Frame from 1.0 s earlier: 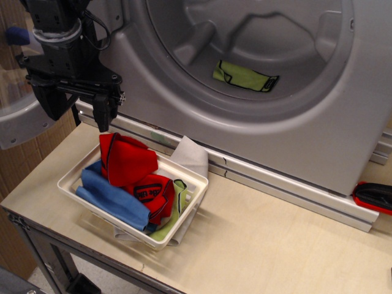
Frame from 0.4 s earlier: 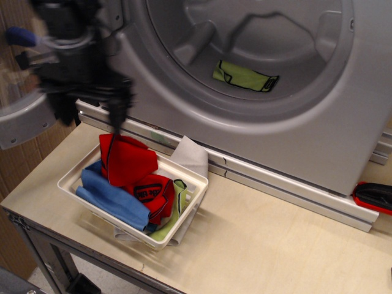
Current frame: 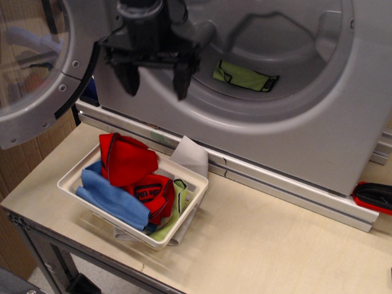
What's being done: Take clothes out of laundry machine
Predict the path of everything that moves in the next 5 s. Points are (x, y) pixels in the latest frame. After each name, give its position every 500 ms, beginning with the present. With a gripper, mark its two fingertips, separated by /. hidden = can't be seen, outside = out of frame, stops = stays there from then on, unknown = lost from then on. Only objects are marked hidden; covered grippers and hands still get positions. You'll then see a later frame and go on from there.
green cloth with black trim: (244, 77) (244, 77) (244, 77) (243, 81) (241, 85) (237, 95) (210, 126) (167, 133) (128, 148) (138, 160) (140, 175)
black robot gripper: (132, 95)/(181, 99) (176, 70)/(221, 72) (207, 67)/(249, 71) (210, 73)/(251, 79) (213, 79)/(252, 86) (214, 91)/(232, 96) (190, 119)/(198, 122) (145, 126)/(155, 128) (103, 145)/(113, 146) (114, 157)/(126, 158) (115, 171)/(137, 171)

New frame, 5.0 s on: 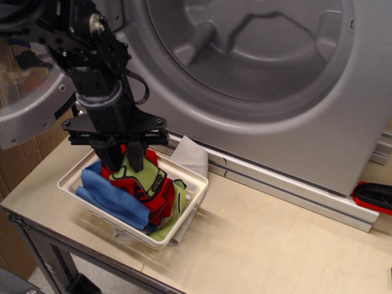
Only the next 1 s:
green cloth with black trim: (140, 175) (117, 198) (117, 197)
black robot gripper: (115, 171)/(137, 171) (101, 167)/(151, 167) (101, 146)/(151, 148)

